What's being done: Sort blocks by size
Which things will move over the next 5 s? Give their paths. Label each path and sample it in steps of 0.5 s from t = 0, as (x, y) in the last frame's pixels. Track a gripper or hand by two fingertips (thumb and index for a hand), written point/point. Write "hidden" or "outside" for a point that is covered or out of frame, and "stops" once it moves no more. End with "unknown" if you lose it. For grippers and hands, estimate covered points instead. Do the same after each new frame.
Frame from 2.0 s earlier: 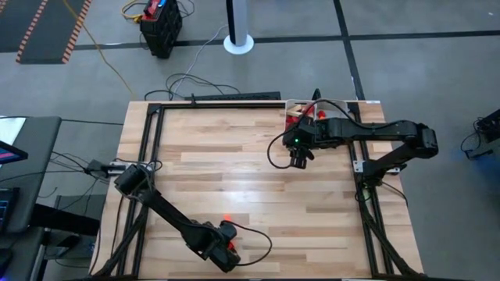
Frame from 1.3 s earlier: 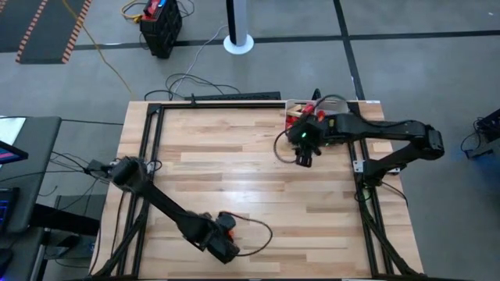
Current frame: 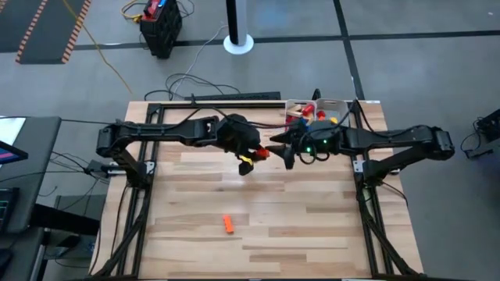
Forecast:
wide red-orange toy brick: (261, 154) (253, 142) hidden (257, 138) hidden (278, 141) hidden hidden (298, 134) hidden hidden
robot's left gripper: (264, 151)/(265, 157) (257, 140)/(257, 147) (252, 135)/(253, 142) (257, 133)/(259, 140) (258, 134)/(260, 142) (249, 135)/(253, 148) (245, 156)/(248, 167) (245, 160)/(249, 170) (230, 194)/(223, 206) (235, 211)/(225, 220) (233, 215)/(224, 225)
robot's right gripper: (267, 146)/(271, 137) (258, 150)/(265, 145) (251, 137)/(258, 133) (251, 139)/(256, 134) (254, 143)/(256, 140) (275, 140)/(279, 137) (291, 127)/(296, 125) (299, 124)/(307, 119) (298, 144)/(304, 137) (316, 157)/(321, 149) (312, 156)/(316, 147)

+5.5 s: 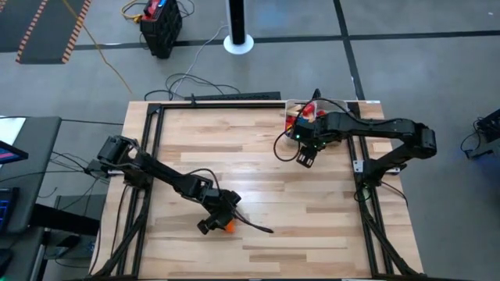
long orange toy brick: (228, 223) (227, 221) (228, 206) (237, 182) (246, 168) (250, 162) (250, 165) (253, 167) (282, 144) (298, 108) (293, 115)
robot's left gripper: (235, 220)/(226, 229) (230, 223)/(227, 226) (228, 208)/(226, 211) (241, 175)/(242, 180) (252, 158)/(253, 162) (251, 162)/(251, 166) (250, 166)/(250, 170) (246, 165)/(247, 171) (234, 162)/(241, 169) (228, 151)/(234, 158) (219, 158)/(225, 165)
robot's right gripper: (305, 152)/(310, 144) (304, 150)/(309, 142) (287, 159)/(289, 150) (270, 159)/(270, 149) (268, 172)/(267, 160) (255, 174)/(255, 164) (248, 173)/(248, 165) (255, 173)/(255, 167) (285, 150)/(286, 145) (300, 115)/(303, 111) (300, 118)/(303, 113)

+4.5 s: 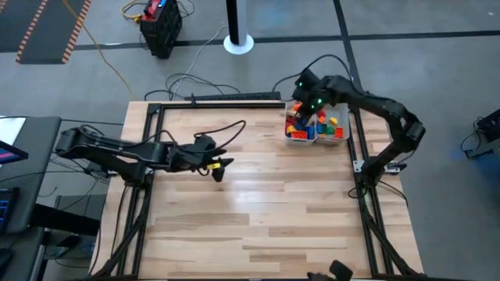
long orange toy brick: (298, 108) (293, 115) (289, 120) stops
robot's left gripper: (228, 151)/(234, 158) (219, 158)/(225, 165) (216, 153)/(222, 161) (208, 150)/(212, 160) (189, 147)/(192, 156) (190, 148)/(194, 153) (181, 141)/(183, 144) (185, 147)/(186, 149) (189, 152)/(190, 153) stops
robot's right gripper: (300, 115)/(303, 111) (300, 118)/(303, 113) (305, 115)/(309, 110) (295, 126)/(298, 122) (317, 129)/(319, 125) (315, 140)/(315, 137) (325, 133)/(325, 131) (335, 121)/(335, 120) (334, 123)/(334, 122) (332, 114)/(332, 114) (323, 117)/(323, 117)

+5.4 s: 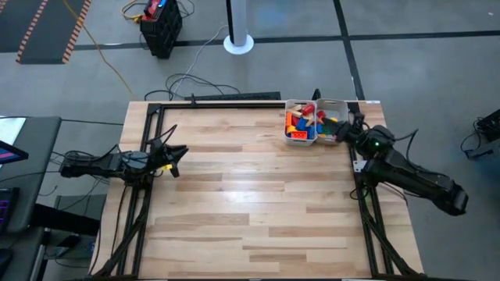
robot's right gripper: (322, 117)/(322, 117) (317, 130)/(318, 130) (322, 147)/(322, 147) stops

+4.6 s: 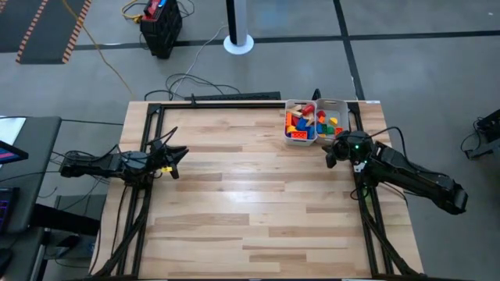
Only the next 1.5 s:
human hand: outside (0, 267)/(8, 264) (0, 256)/(10, 251) (0, 258)/(8, 254)

